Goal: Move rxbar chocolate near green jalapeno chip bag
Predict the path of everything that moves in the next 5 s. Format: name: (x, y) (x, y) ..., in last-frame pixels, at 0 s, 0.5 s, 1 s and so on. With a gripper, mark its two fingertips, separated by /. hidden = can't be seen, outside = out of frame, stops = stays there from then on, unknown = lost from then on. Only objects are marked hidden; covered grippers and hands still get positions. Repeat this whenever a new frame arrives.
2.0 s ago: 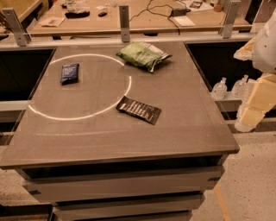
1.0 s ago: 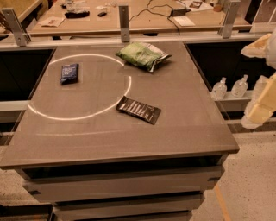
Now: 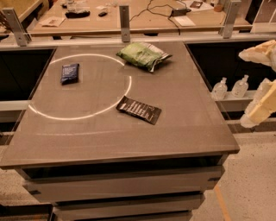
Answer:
robot gripper with yellow fingers: (240, 55)/(245, 124) (237, 61)/(238, 126) (226, 78)/(221, 139) (214, 96)/(203, 152) (211, 98)/(198, 150) (209, 97)/(192, 148) (200, 101)/(181, 149) (188, 95)/(170, 141) (180, 88)/(161, 134) (173, 85)/(152, 130) (167, 84)/(142, 126)

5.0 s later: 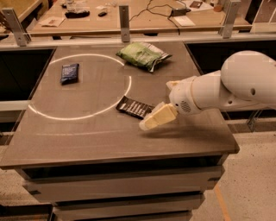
black rxbar chocolate bar: (138, 110) (138, 110) (138, 110) (138, 110) (138, 110) (139, 109) (142, 105) stops
robot gripper with yellow fingers: (167, 84)/(142, 126) (160, 83)/(135, 125) (153, 84)/(128, 127) (153, 85)/(128, 127) (149, 89)/(129, 122) (143, 93)/(131, 112) (138, 97)/(136, 101) (134, 88)/(133, 92) (132, 88)/(131, 91) (134, 88)/(129, 98) (145, 82)/(128, 112)

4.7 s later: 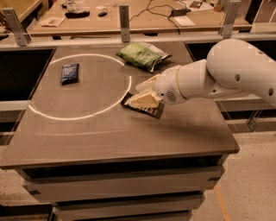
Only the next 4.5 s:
black rxbar chocolate bar: (142, 105) (142, 105) (142, 105) (142, 106) (140, 106) (137, 103) (133, 94) (133, 84) (139, 77) (144, 71)
robot gripper with yellow fingers: (137, 88)/(127, 103) (149, 80)/(128, 116) (151, 82)/(129, 122) (145, 91)/(129, 119) (139, 95)/(130, 112) (135, 92)/(129, 106) (132, 84)/(126, 96) (133, 75)/(126, 87) (139, 68)/(132, 78) (145, 62)/(138, 71)

